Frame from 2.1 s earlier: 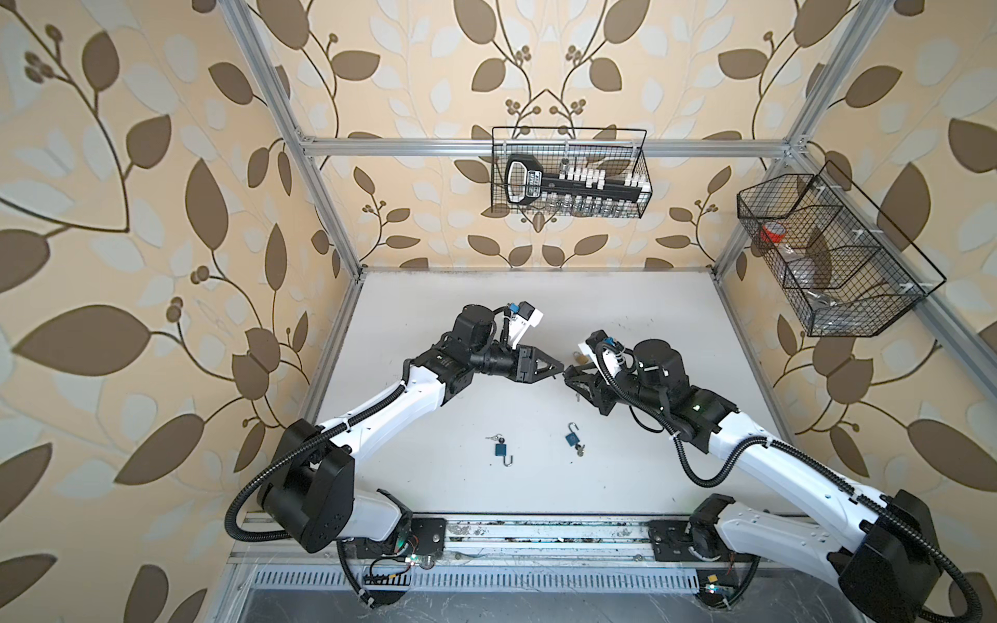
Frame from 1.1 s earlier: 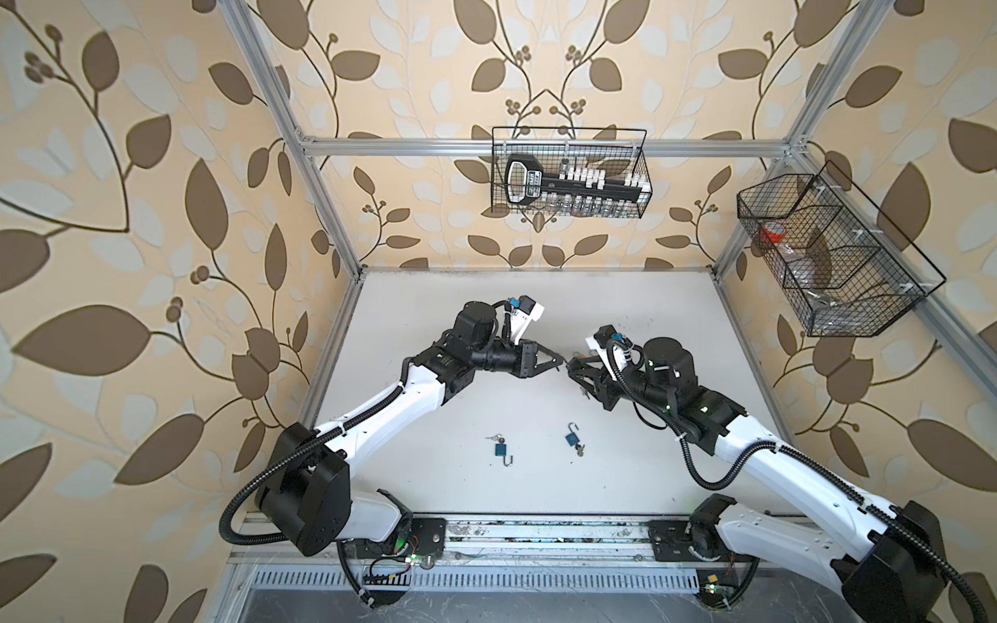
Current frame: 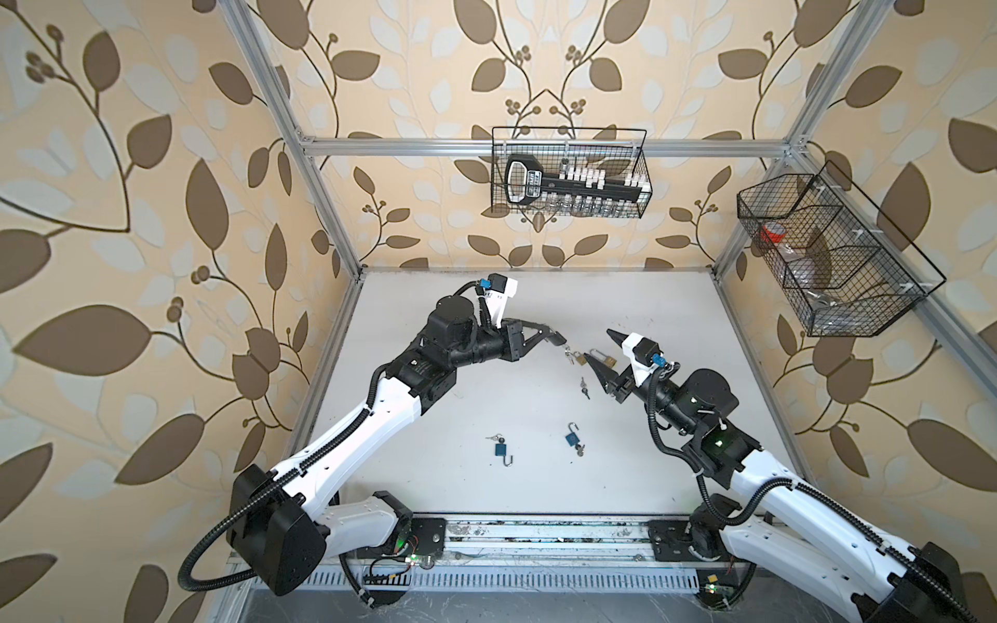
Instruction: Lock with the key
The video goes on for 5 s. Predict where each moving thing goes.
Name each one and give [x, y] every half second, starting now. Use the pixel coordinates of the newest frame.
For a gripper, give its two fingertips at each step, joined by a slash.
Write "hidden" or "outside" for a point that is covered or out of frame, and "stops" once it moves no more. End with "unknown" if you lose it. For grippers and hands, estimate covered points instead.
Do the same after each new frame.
bunch of silver keys: [569, 354] [550, 344] [561, 343] [565, 342] [569, 343] hidden hidden hidden [583, 349] [588, 350] [592, 349]
right gripper: [606, 330]/[584, 354] [606, 330]/[583, 354] [606, 335]/[586, 358] [584, 326]/[567, 352] [565, 322]/[556, 343] [559, 326]/[555, 338] [558, 327]/[555, 336] [562, 327]/[559, 336] [566, 328]/[561, 337] [572, 329]/[567, 337] [575, 328]/[570, 336]

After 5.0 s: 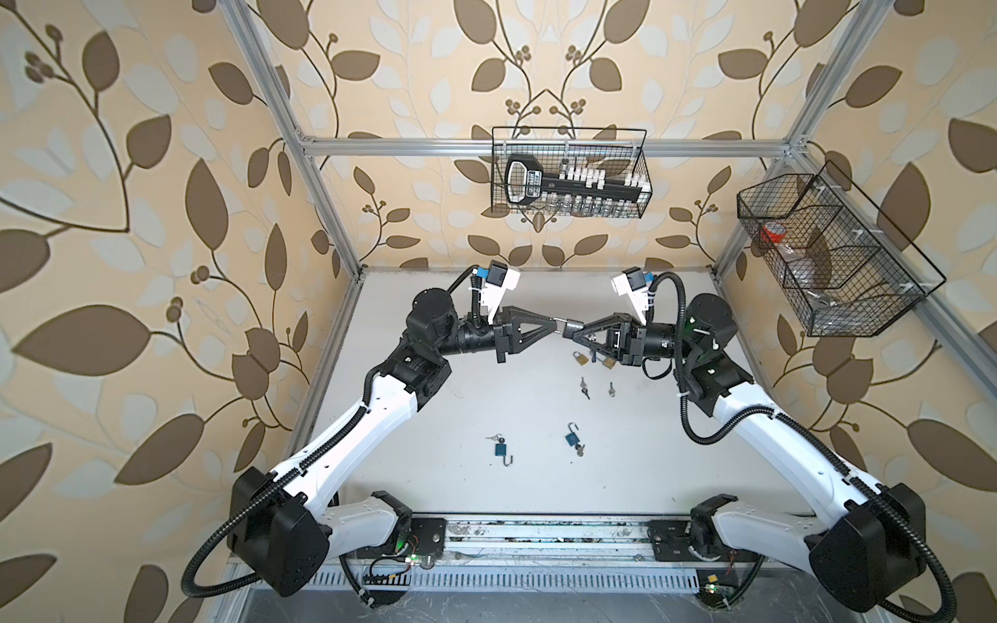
black padlock: [570, 327] [570, 323] [569, 321] [571, 323] [560, 331] [554, 325] stops
bunch of silver keys: [592, 349] [591, 344] [589, 341] [589, 343] [574, 340] [565, 331] [565, 332] [567, 332] stops
right gripper: [575, 329]/[570, 336] [575, 323]/[570, 333] [573, 321]/[569, 330] [575, 321]/[568, 330] [602, 322]/[579, 344] [583, 324]/[563, 346] [570, 324]/[557, 340] [565, 324]/[558, 334] [564, 325]/[559, 332] [565, 325]/[561, 330] [574, 325]/[571, 329]

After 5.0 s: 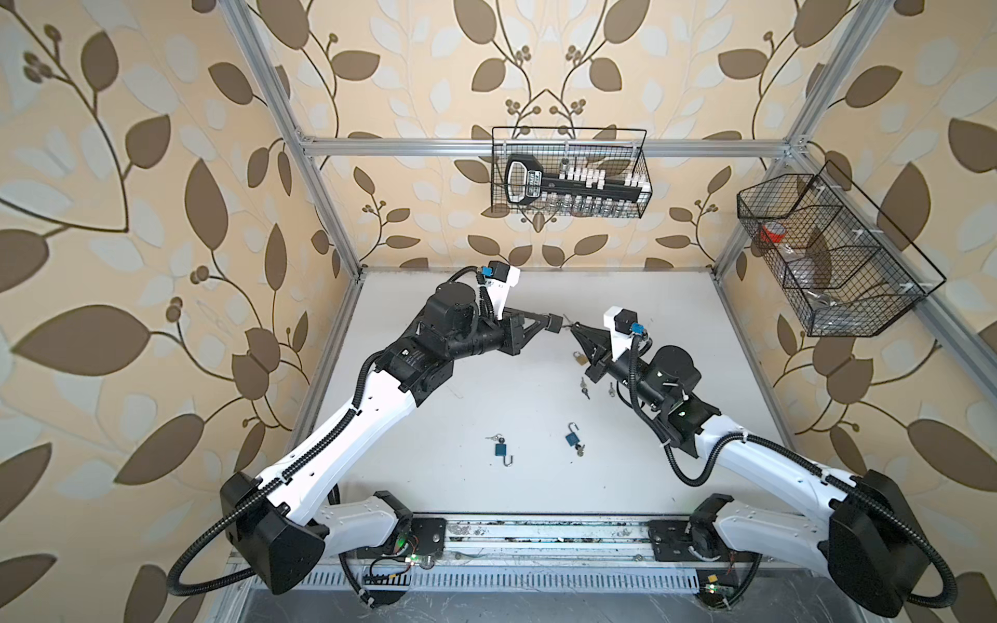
black padlock: [551, 322] [541, 327] [527, 355] [511, 360] [499, 358] [509, 358] [523, 357] [536, 356] [546, 356] [549, 359] [555, 357]
bunch of silver keys: [572, 327] [584, 335] [573, 376] [561, 398] stops
left gripper: [548, 318]/[547, 324] [537, 321]/[536, 327] [525, 348]/[523, 355] [511, 355]/[510, 361] [499, 354]/[497, 360] [507, 352]/[506, 358] [519, 351]/[518, 356] [532, 349]/[530, 354] [542, 350]/[541, 355] stops
right gripper: [573, 324]/[570, 329] [589, 336]/[586, 341] [575, 374]/[573, 378] [561, 393]/[561, 398] [562, 386]/[562, 392] [569, 371]/[565, 377] [577, 356]/[569, 362] [573, 344]/[560, 363] [561, 347]/[548, 371] stops

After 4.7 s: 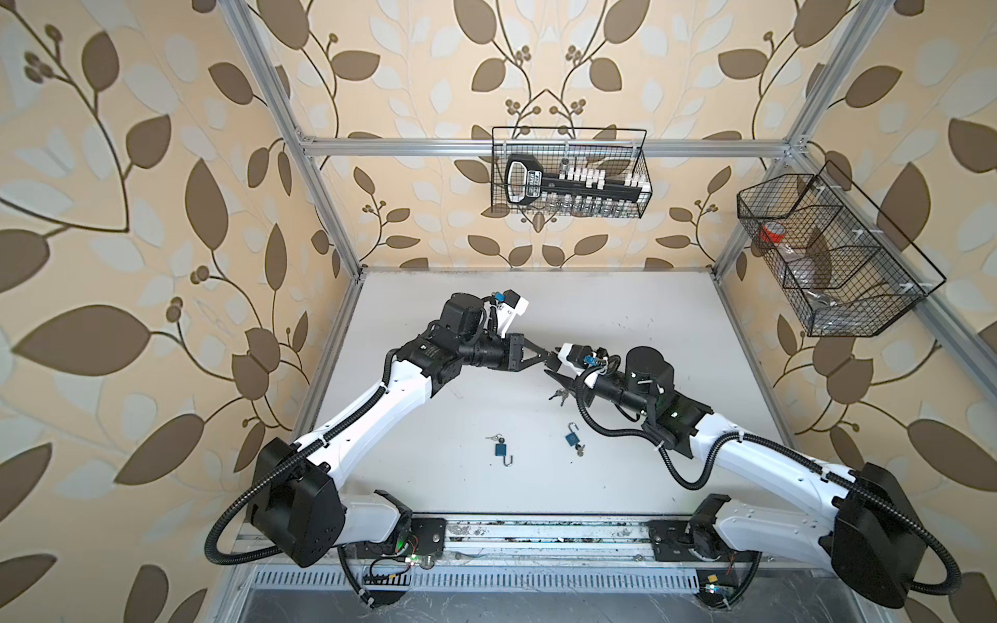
black padlock: [550, 360] [557, 355] [564, 350] [572, 346] [564, 360] stops
left gripper: [547, 352]/[545, 357] [544, 346]/[543, 350] [542, 340]/[541, 344] [539, 333]/[539, 338] [523, 354]/[523, 358] [508, 350]/[508, 353] [503, 352]/[503, 355] [508, 357]/[508, 360] [518, 361]/[518, 364] [532, 380]/[532, 384] [544, 406]/[544, 411]
right gripper: [553, 354]/[544, 369] [560, 350]/[551, 363] [567, 347]/[559, 358] [573, 344]/[567, 352] [566, 357]/[560, 365] [564, 357]/[557, 365] [565, 358]/[557, 365] [565, 357]/[558, 366] [565, 356]/[557, 366] [574, 361]/[565, 371] [579, 403]/[569, 412]

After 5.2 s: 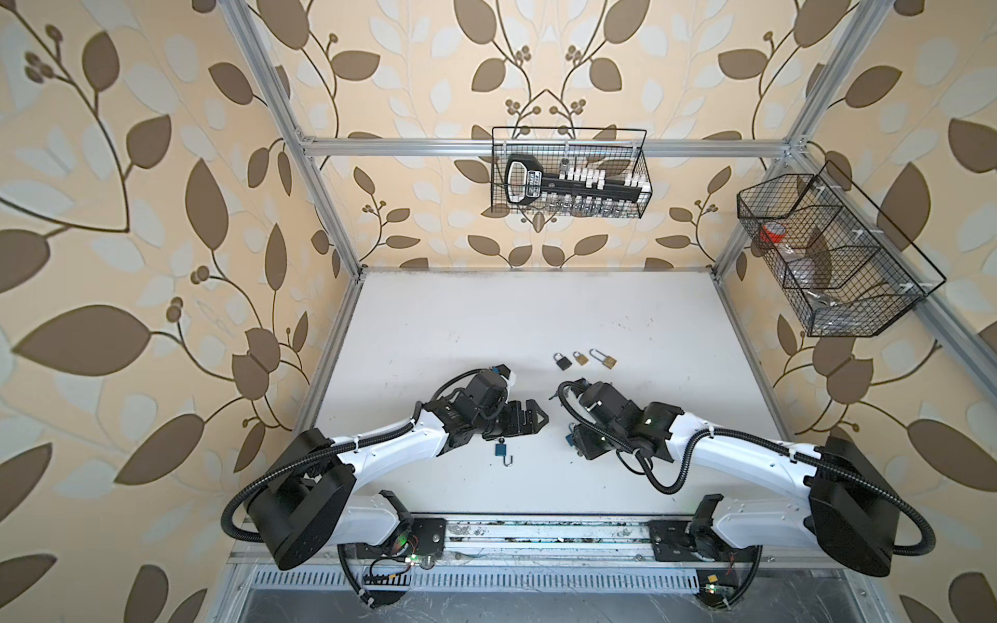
blue padlock with key: [573, 438] hidden hidden hidden hidden [570, 377] [578, 346] [560, 354] stops
left gripper: [548, 416]/[548, 421] [544, 403]/[544, 408] [542, 399]/[542, 404] [538, 394]/[538, 398] [535, 378]/[535, 382] [537, 339]/[537, 344] [541, 330]/[541, 335] [552, 330]/[551, 336] [560, 340]/[559, 345] stops
right gripper: [578, 428]/[569, 438] [578, 435]/[567, 442] [575, 435]/[566, 440] [573, 432]/[566, 437] [572, 417]/[566, 423] [570, 374]/[565, 382] [576, 344]/[573, 352] [562, 350]/[559, 360] stops

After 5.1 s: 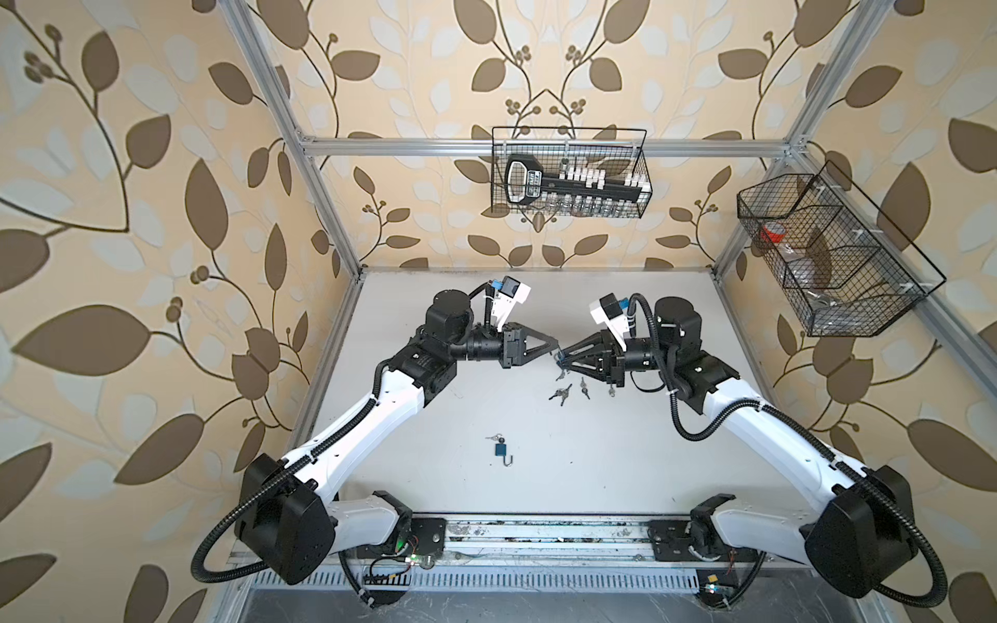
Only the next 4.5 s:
blue padlock with key: [561, 357] [560, 352] [558, 343] [557, 336] [559, 336] [559, 336] stops
left gripper: [559, 341]/[558, 346] [555, 333]/[555, 338] [552, 325]/[552, 330] [552, 320]/[552, 325] [553, 318]/[553, 324] stops
right gripper: [562, 352]/[559, 363] [568, 345]/[564, 364] [570, 335]/[563, 359] [566, 330]/[556, 353] [563, 333]/[553, 352] [562, 335]/[554, 348] [561, 335]/[556, 345] [562, 335]/[558, 346] stops

